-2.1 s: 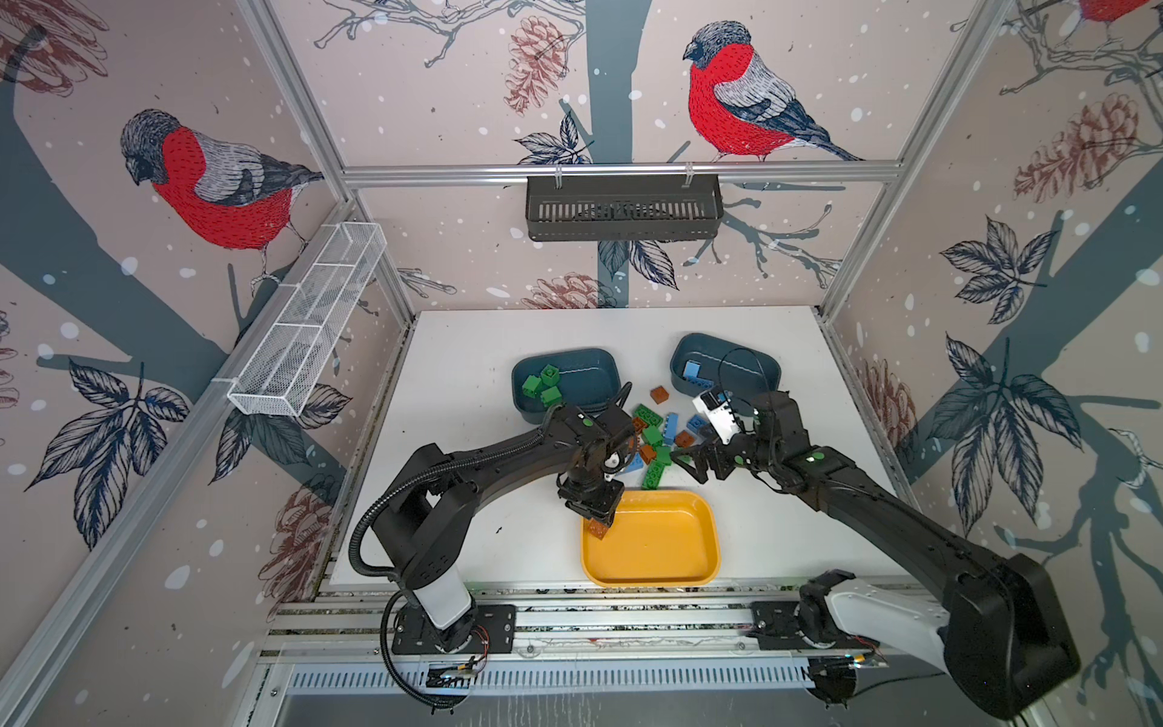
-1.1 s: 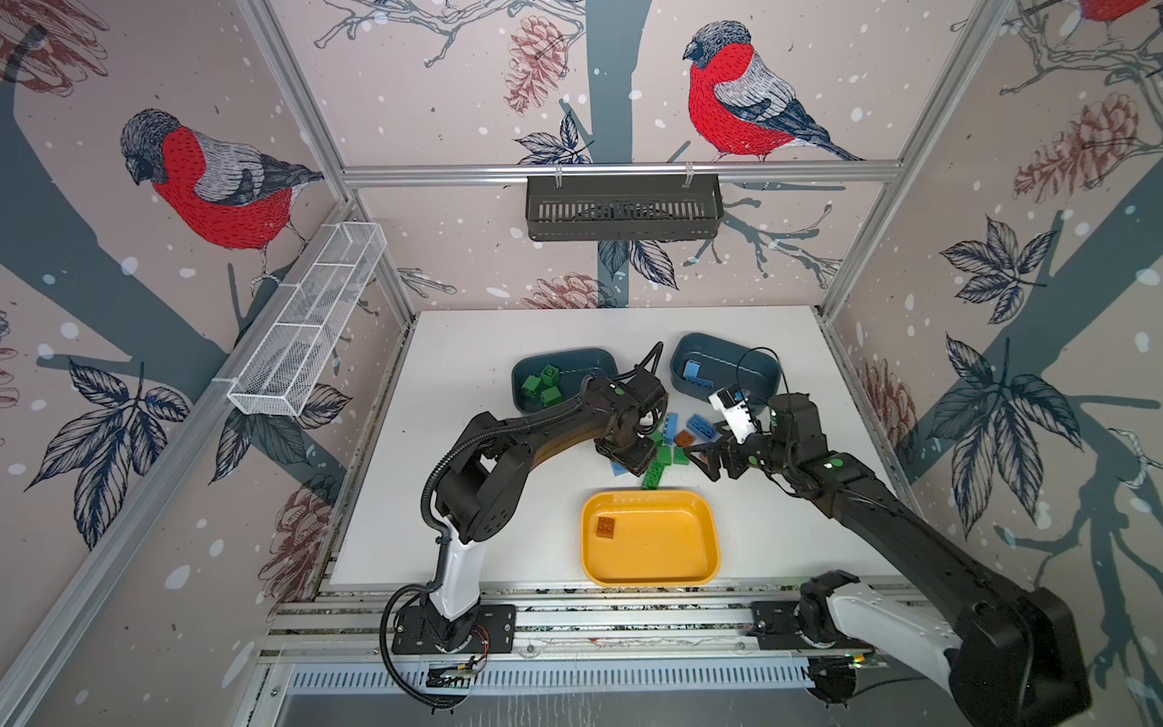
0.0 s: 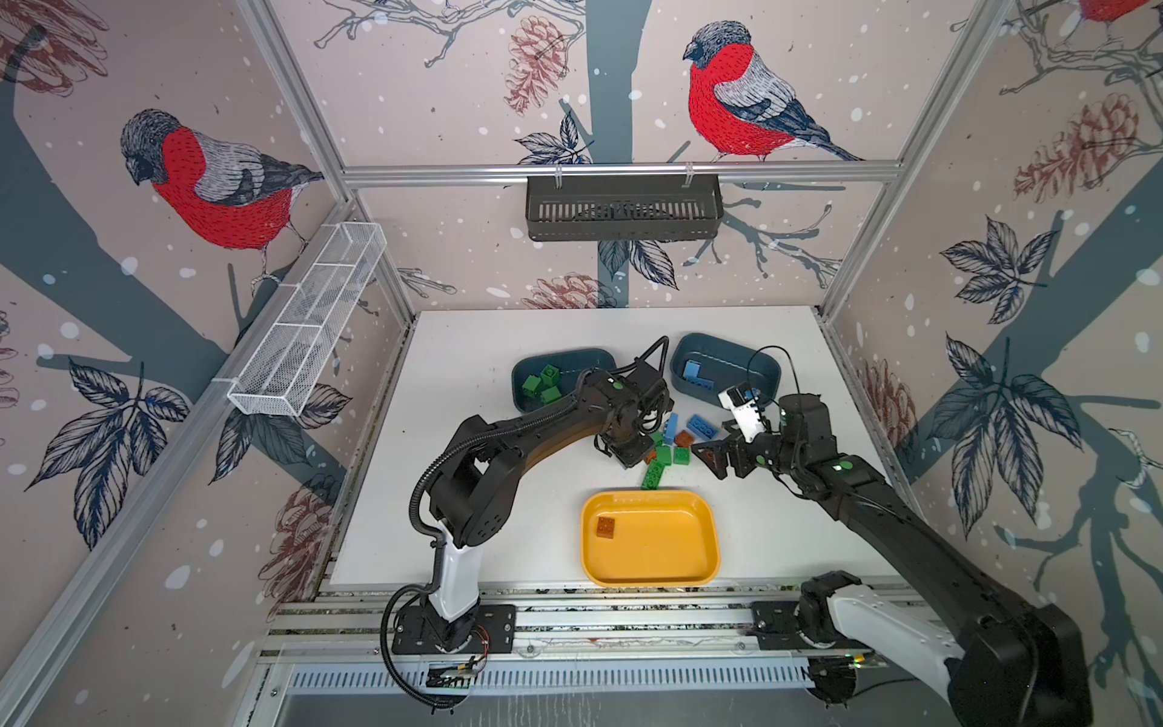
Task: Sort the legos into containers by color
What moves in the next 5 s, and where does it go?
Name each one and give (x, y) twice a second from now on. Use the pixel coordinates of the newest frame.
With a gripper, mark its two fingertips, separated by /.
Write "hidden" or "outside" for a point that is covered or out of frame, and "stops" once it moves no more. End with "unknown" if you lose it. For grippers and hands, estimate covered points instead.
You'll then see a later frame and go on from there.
long blue lego: (625, 458) hidden (701, 347) (709, 353) (720, 366) stops
robot's left gripper: (628, 451)/(638, 461) (667, 378)/(680, 384) (695, 353)/(707, 357) (702, 358)/(714, 360) (697, 351)/(718, 356) (644, 386)/(669, 392) (620, 431)/(642, 435) (626, 436)/(645, 440) (623, 440)/(633, 442) (615, 435)/(626, 438) (616, 507)/(627, 510)
robot's right gripper: (693, 448)/(723, 426) (711, 423)/(746, 409) (721, 415)/(759, 405) (723, 414)/(761, 405) (723, 415)/(760, 406) (722, 417)/(759, 407) (717, 424)/(753, 413) (716, 427)/(751, 416) (715, 429)/(750, 418) (704, 433)/(736, 418) (682, 462)/(707, 436)

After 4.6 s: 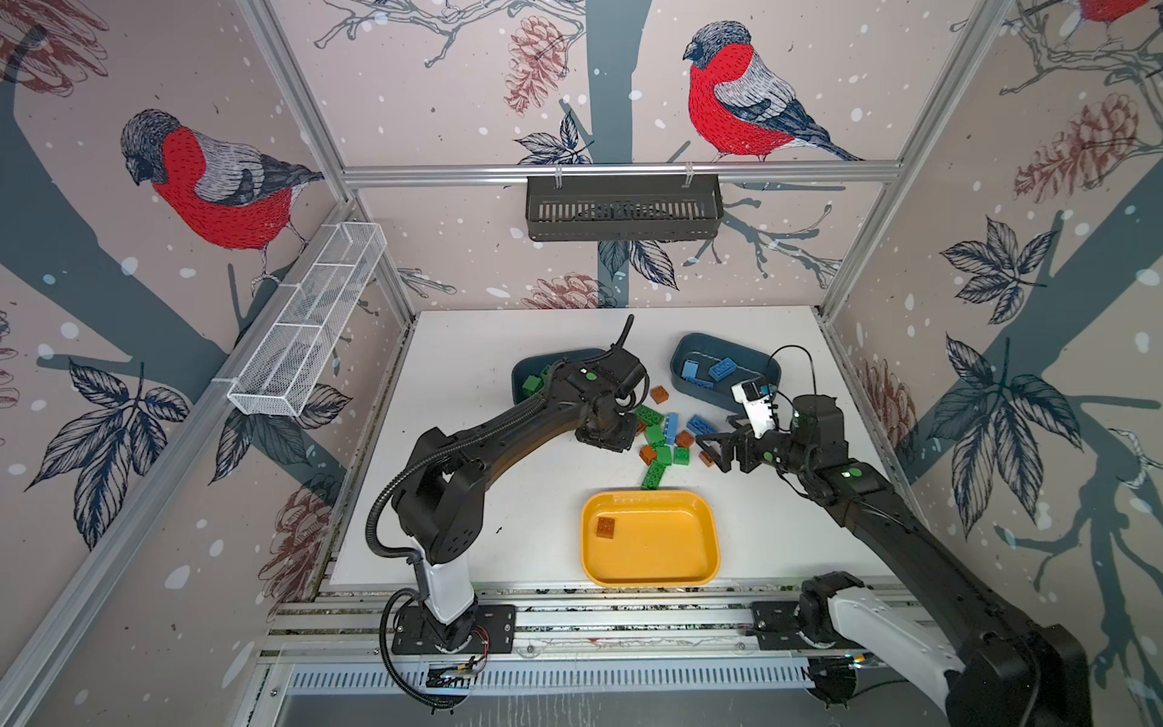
orange square lego: (636, 425) hidden hidden hidden hidden hidden hidden hidden (632, 503) (643, 516) (643, 516)
robot's left gripper: (613, 443)/(624, 446) (618, 517)/(629, 521) (615, 498)/(641, 505) (624, 435)/(651, 443) (619, 427)/(641, 439) (627, 422)/(643, 432) (631, 420)/(642, 427) (618, 458)/(631, 465) (613, 508)/(628, 516) (622, 454)/(648, 464) (640, 420)/(667, 424)
robot's right gripper: (697, 438)/(727, 420) (682, 463)/(707, 436) (684, 463)/(709, 436) (691, 450)/(721, 427) stops

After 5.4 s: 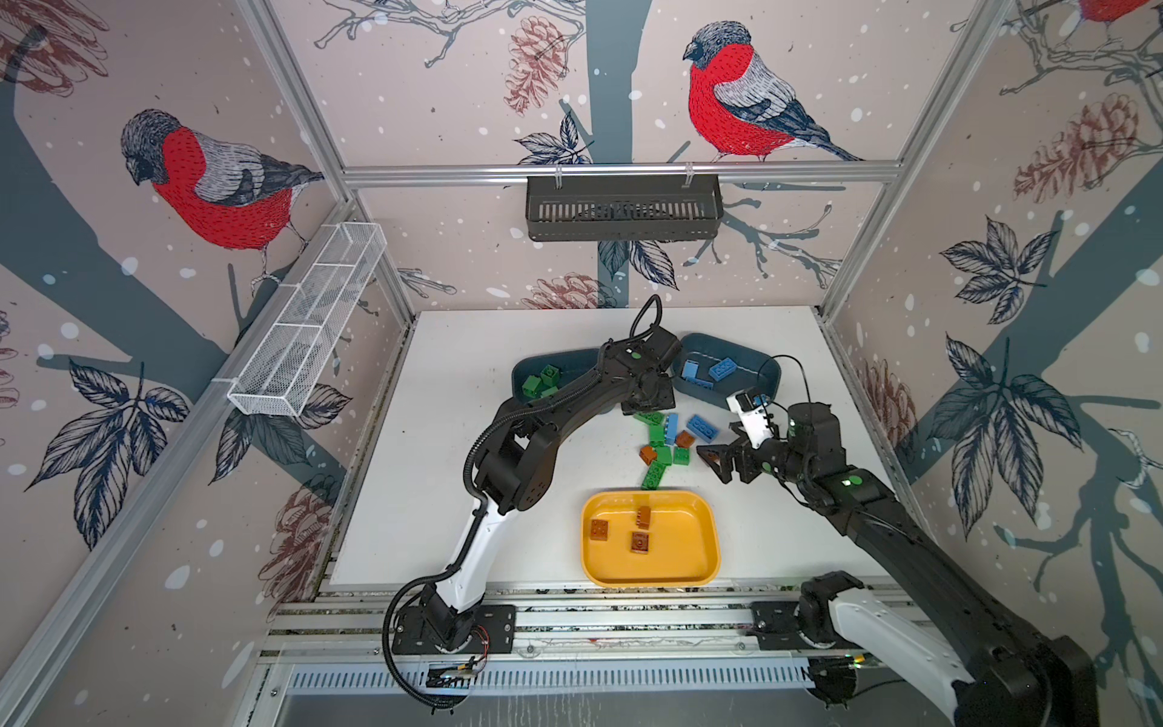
long green lego: (647, 416) (647, 416) (647, 416) (647, 416) (643, 397) hidden hidden (565, 387) hidden (565, 387) (565, 387)
robot's left gripper: (639, 407)/(666, 402) (642, 416)/(664, 403) (640, 420)/(658, 408) (640, 420)/(654, 412) (643, 398)/(654, 392) (593, 374)/(607, 373) (564, 379)/(576, 379) (552, 378)/(574, 376) (557, 376)/(589, 374) (621, 437)/(654, 438) (629, 458)/(656, 454)

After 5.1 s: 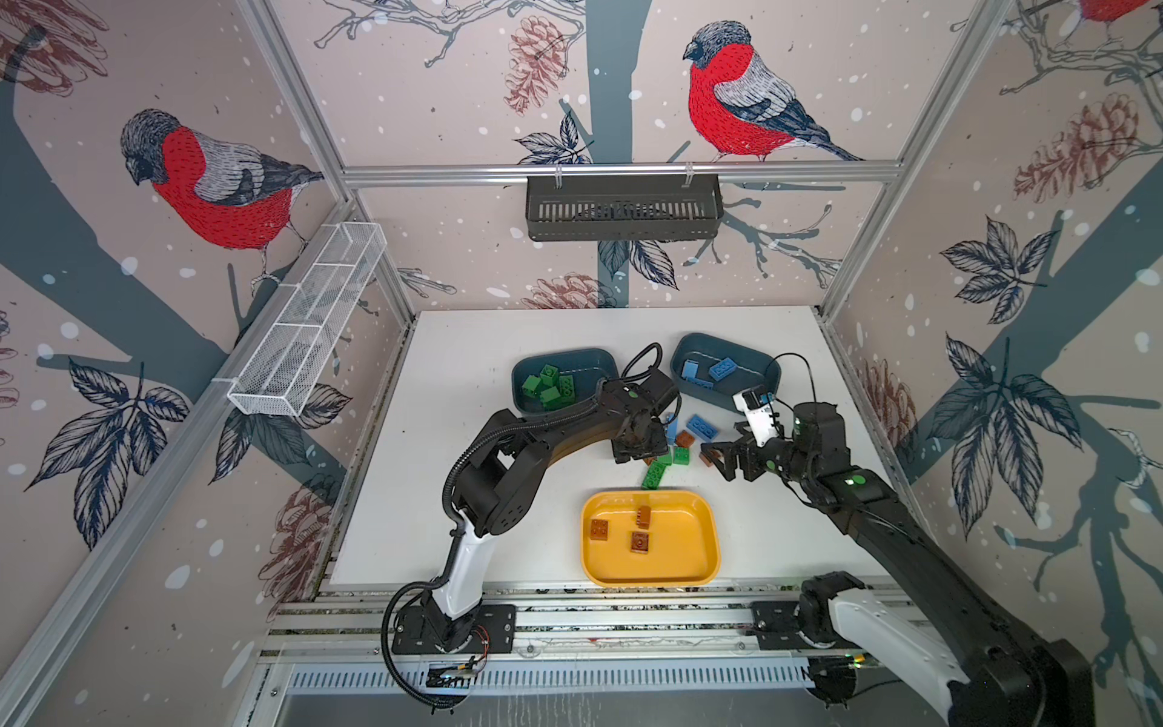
orange square lego: (647, 453) (645, 454) hidden hidden hidden (613, 507) (614, 515) stops
robot's left gripper: (631, 457)/(658, 451) (632, 454)/(652, 450) (629, 455)/(645, 454) (632, 447)/(642, 446) (608, 471)/(620, 472) (612, 507)/(627, 510) (616, 464)/(647, 468) (634, 436)/(662, 433) (640, 433)/(664, 429) (629, 439)/(649, 437) (630, 439)/(642, 439)
robot's right gripper: (703, 446)/(735, 427) (704, 447)/(736, 427) (704, 447)/(736, 428) (702, 449)/(733, 429) (685, 467)/(710, 440) (679, 468)/(703, 439) (681, 459)/(707, 431) (693, 451)/(724, 427) stops

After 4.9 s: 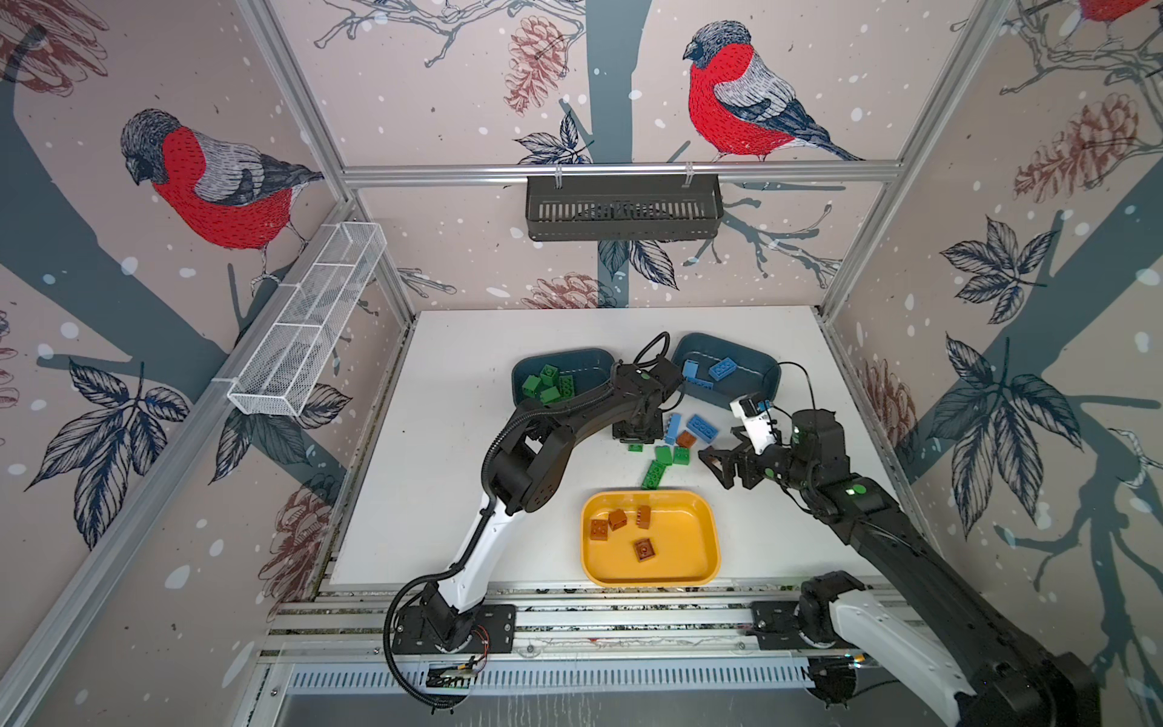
green square lego: (634, 443) (604, 411) (552, 390) (538, 398) (534, 402) hidden hidden hidden (532, 402) stops
robot's left gripper: (631, 439)/(642, 439) (601, 407)/(615, 408) (543, 383)/(557, 383) (528, 393)/(541, 393) (524, 391)/(547, 391) (585, 410)/(612, 409) (635, 401)/(661, 394) (646, 400)/(669, 392) (646, 396)/(667, 389) (637, 395)/(655, 393) (633, 395)/(648, 395)

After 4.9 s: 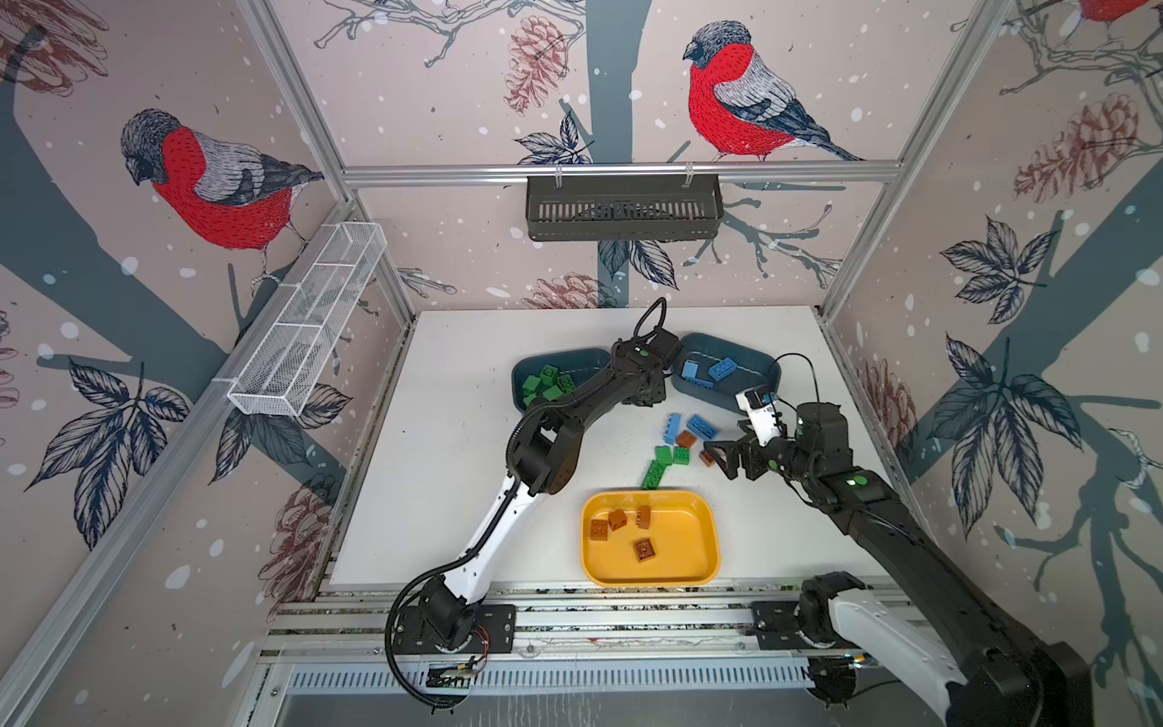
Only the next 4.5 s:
orange square lego: hidden hidden hidden (622, 477) (624, 534) (625, 543) stops
robot's left gripper: (631, 396)/(649, 395) (635, 394)/(647, 394) (633, 393)/(648, 394) (618, 474)/(633, 478) (603, 522)/(628, 530) (593, 465)/(625, 471) (559, 418)/(599, 416) (552, 416)/(588, 412) (548, 423)/(584, 421) (545, 428)/(581, 426)
robot's right gripper: (706, 445)/(739, 425) (706, 444)/(739, 424) (705, 442)/(738, 422) (699, 447)/(729, 424) (693, 452)/(722, 429) (677, 448)/(706, 436) (650, 441)/(686, 446) (636, 457)/(666, 466) (642, 466)/(665, 473) (639, 472)/(655, 475)

